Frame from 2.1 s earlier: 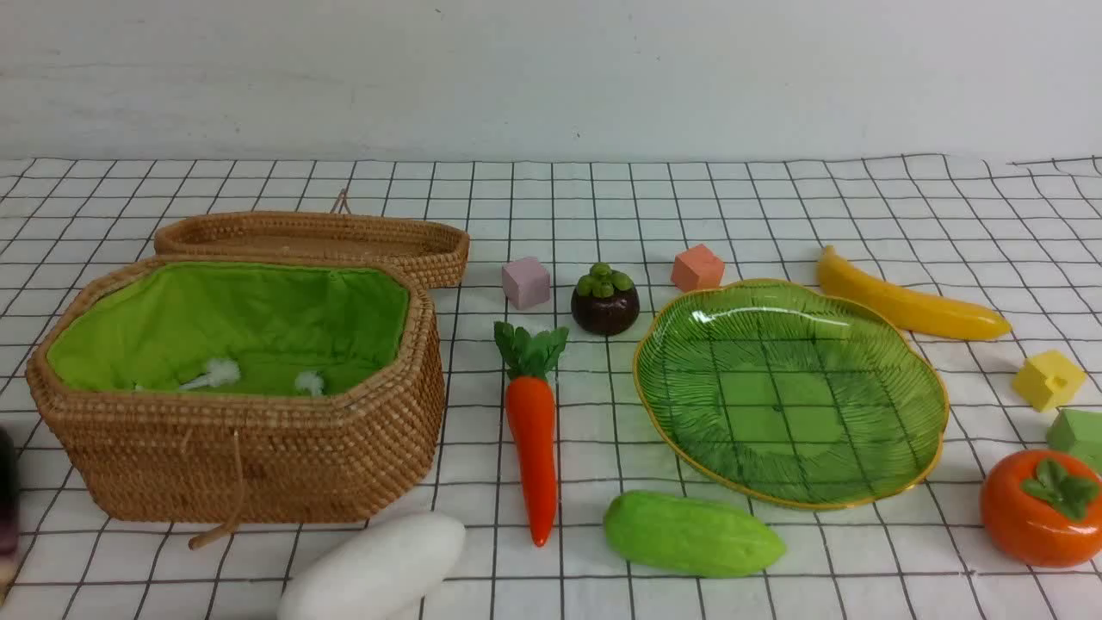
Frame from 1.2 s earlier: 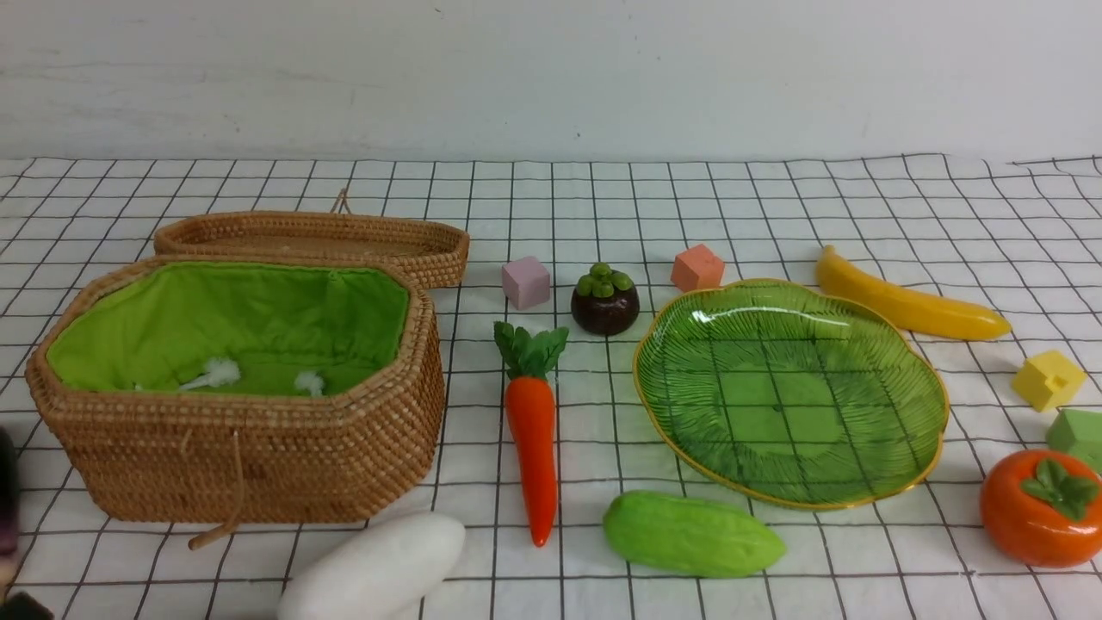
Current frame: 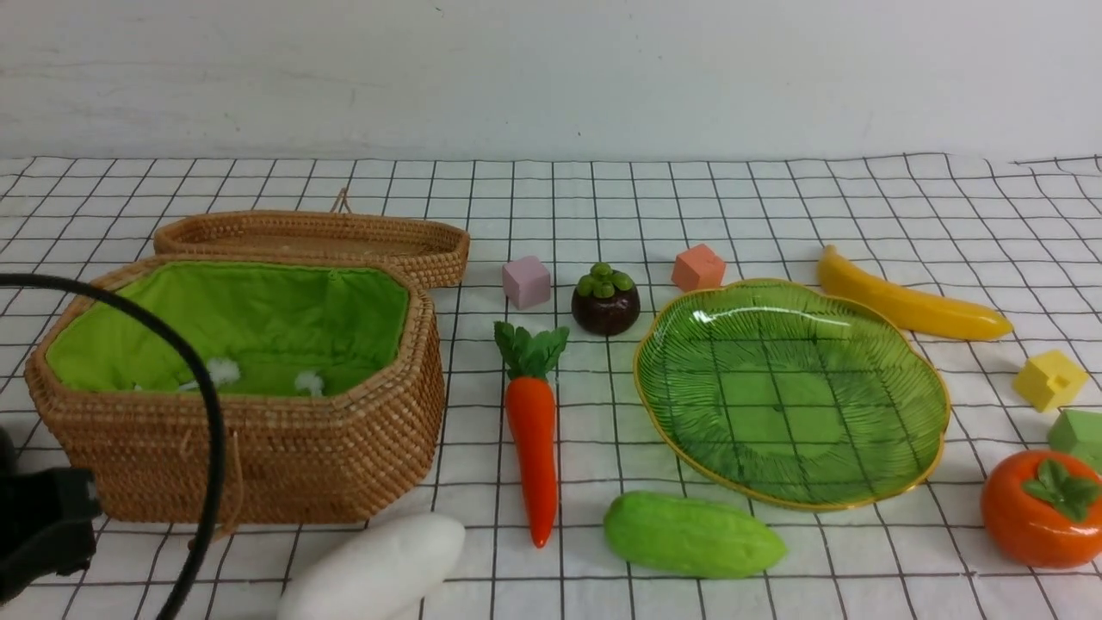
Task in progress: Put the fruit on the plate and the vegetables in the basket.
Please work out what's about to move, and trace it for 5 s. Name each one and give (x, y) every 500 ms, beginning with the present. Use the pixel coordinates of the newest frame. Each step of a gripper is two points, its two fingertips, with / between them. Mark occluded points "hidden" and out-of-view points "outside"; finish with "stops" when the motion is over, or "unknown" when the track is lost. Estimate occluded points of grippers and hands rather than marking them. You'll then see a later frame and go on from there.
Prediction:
purple eggplant: (3, 506) (3, 506) (3, 506) (3, 506) (3, 506) (114, 298) (191, 275) (237, 356) (253, 365) (269, 374) (275, 377)
robot's left gripper: (76, 546)/(76, 546) outside outside outside/(26, 550) outside/(3, 567) outside (142, 336)/(153, 376) (103, 268)/(134, 349) (252, 464)/(284, 487) (323, 550)/(391, 615) (339, 577)/outside

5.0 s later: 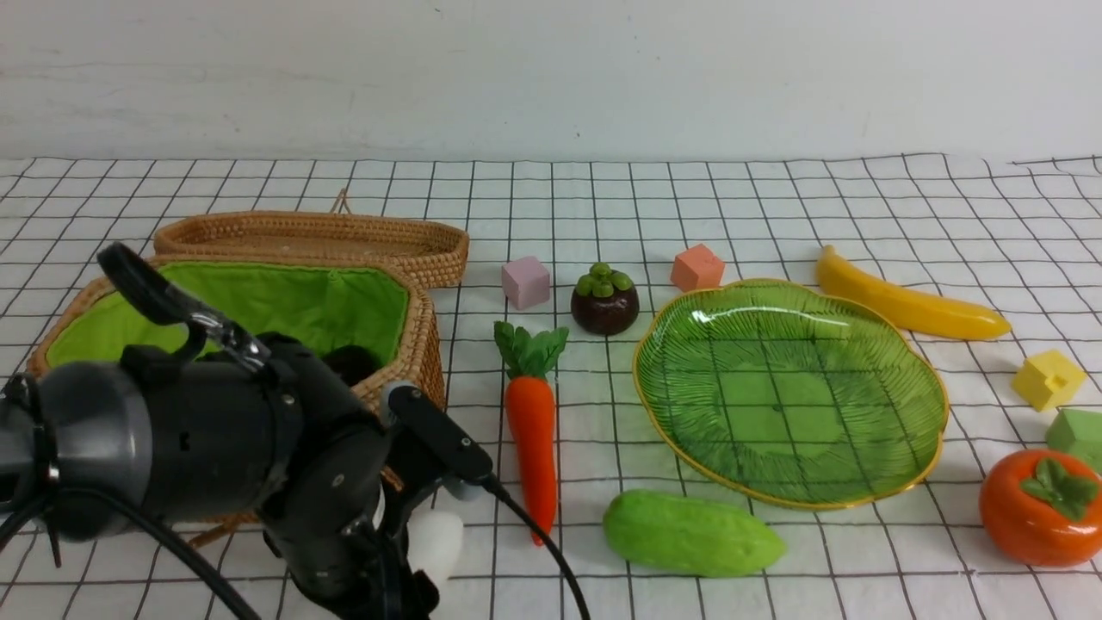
white radish: (370, 572) (301, 458) (164, 324) (185, 350) (207, 375) hidden hidden (215, 393) stops
orange carrot: (532, 431) (532, 431) (532, 431) (532, 431) (532, 431) (540, 431) (554, 431) (520, 262) (241, 286) (270, 339) (275, 350)
robot's left gripper: (339, 577)/outside (282, 432)/(328, 514) (165, 271)/(180, 355) (172, 248)/(210, 344) (531, 467)/(550, 472) (517, 433)/(584, 453) (528, 461)/(561, 472) (454, 273)/(486, 306) (188, 281)/(194, 319) (170, 247)/(205, 335) (174, 191)/(174, 191)
robot's right gripper: outside outside outside outside outside outside outside outside outside outside (920, 291)/(940, 282)

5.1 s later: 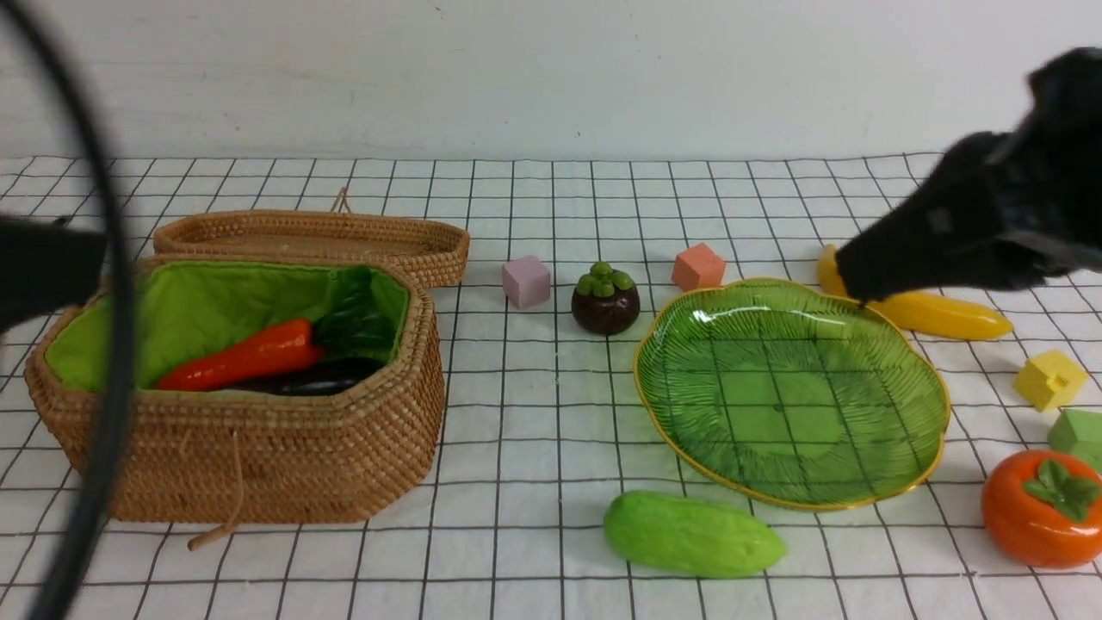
dark purple mangosteen: (604, 301) (604, 301) (604, 301) (604, 301) (604, 301) (611, 261) (654, 237) (735, 326) (781, 386) (780, 399) (784, 401)
robot's left gripper: (80, 257)/(80, 257) (56, 503)/(56, 503) (55, 514)/(55, 514) (59, 536)/(59, 536) (60, 539)/(60, 539) (59, 538)/(59, 538) (59, 567)/(59, 567) outside outside outside outside
robot's right gripper: (844, 268)/(860, 263) (625, 246)/(637, 241) (571, 271)/(639, 249) (570, 293)/(630, 273) (571, 302)/(627, 282) (577, 276)/(633, 258) (617, 164)/(691, 150) (742, 344)/(815, 339) (749, 353)/(833, 343) (684, 496)/(697, 433) (650, 552)/(646, 479)

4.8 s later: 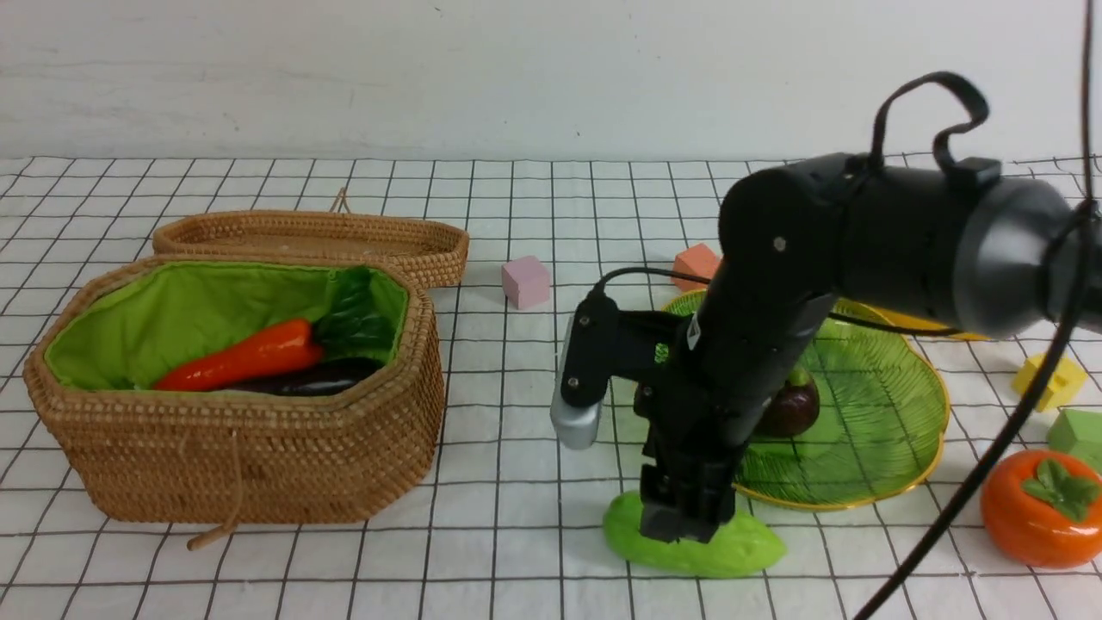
green cucumber: (692, 534) (692, 534) (406, 305) (295, 248) (301, 307) (306, 353) stops
orange persimmon: (1043, 508) (1043, 508) (1043, 508) (1043, 508) (1043, 508) (1041, 505) (1027, 490) (995, 446) (935, 359) (883, 358) (881, 376)
robot's left gripper: outside outside outside outside outside outside outside outside outside outside (39, 496)/(42, 507)
robot's right gripper: (653, 533)/(656, 461) (652, 582)/(646, 519) (405, 397)/(422, 325) (216, 296)/(252, 229) (325, 329)/(362, 272) (963, 290)/(970, 289) (1055, 474)/outside (990, 456)/(1041, 509) (979, 298)/(1040, 333) (847, 314)/(921, 333) (968, 230)/(1013, 215)

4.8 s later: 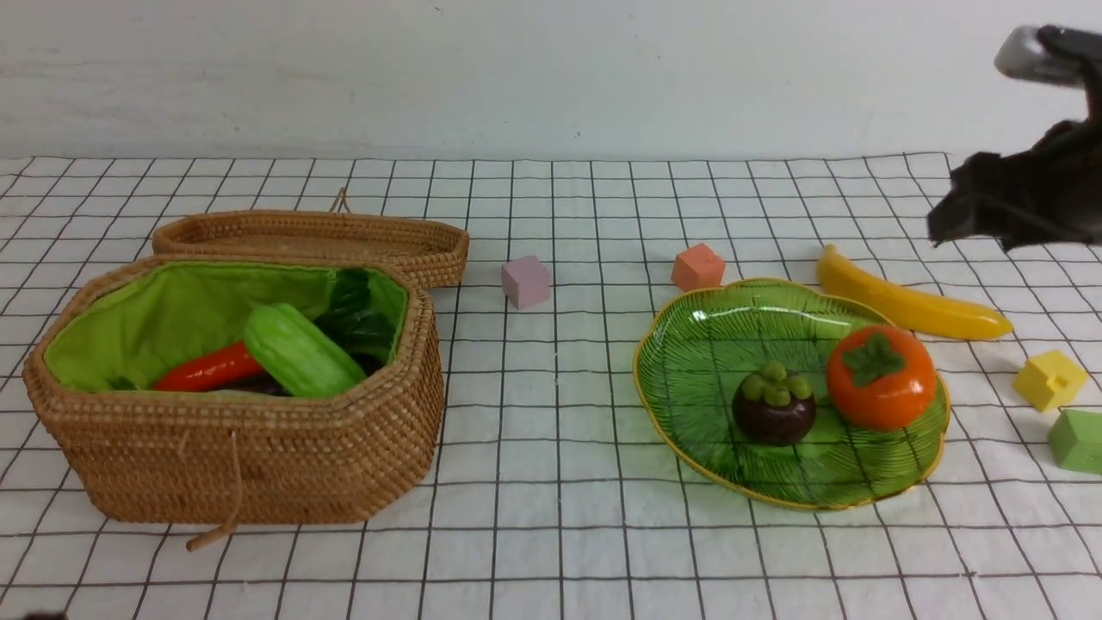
yellow banana: (906, 303) (906, 303) (919, 300) (965, 217) (885, 241) (734, 352) (727, 368) stops
robot's left gripper: outside (50, 396)/(55, 405) (171, 385)/(178, 394) (177, 416)/(186, 428) (200, 512)/(207, 525) (207, 563)/(215, 579) (20, 564)/(20, 564) outside outside stops
robot's right gripper: (931, 228)/(995, 233) (924, 281)/(959, 251) (913, 329)/(949, 300) (951, 241)/(981, 229) (746, 299)/(785, 307) (694, 330)/(750, 353) (791, 259)/(839, 264) (1057, 541)/(1059, 541) outside outside outside

